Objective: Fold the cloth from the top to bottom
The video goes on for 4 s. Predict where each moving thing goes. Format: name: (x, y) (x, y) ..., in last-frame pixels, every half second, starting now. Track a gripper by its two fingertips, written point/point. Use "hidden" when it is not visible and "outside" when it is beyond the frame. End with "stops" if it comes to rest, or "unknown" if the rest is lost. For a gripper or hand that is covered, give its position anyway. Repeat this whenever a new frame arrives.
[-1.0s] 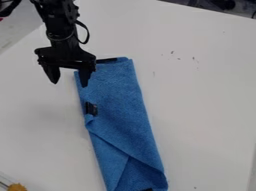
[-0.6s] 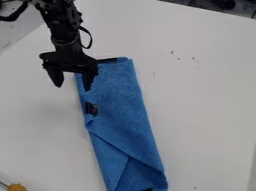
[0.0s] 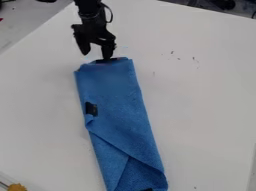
blue cloth: (120, 126) (120, 126) (120, 126) (120, 126) (120, 124) (120, 122) (121, 123) (122, 131) (123, 134)
black robot gripper: (85, 55)/(106, 60) (96, 50)/(114, 57) (97, 57)/(115, 64) (98, 61)/(114, 67) (100, 59)/(113, 64) (105, 55)/(111, 57) (106, 62)/(112, 63) (104, 85)/(110, 86) (102, 101)/(112, 103)

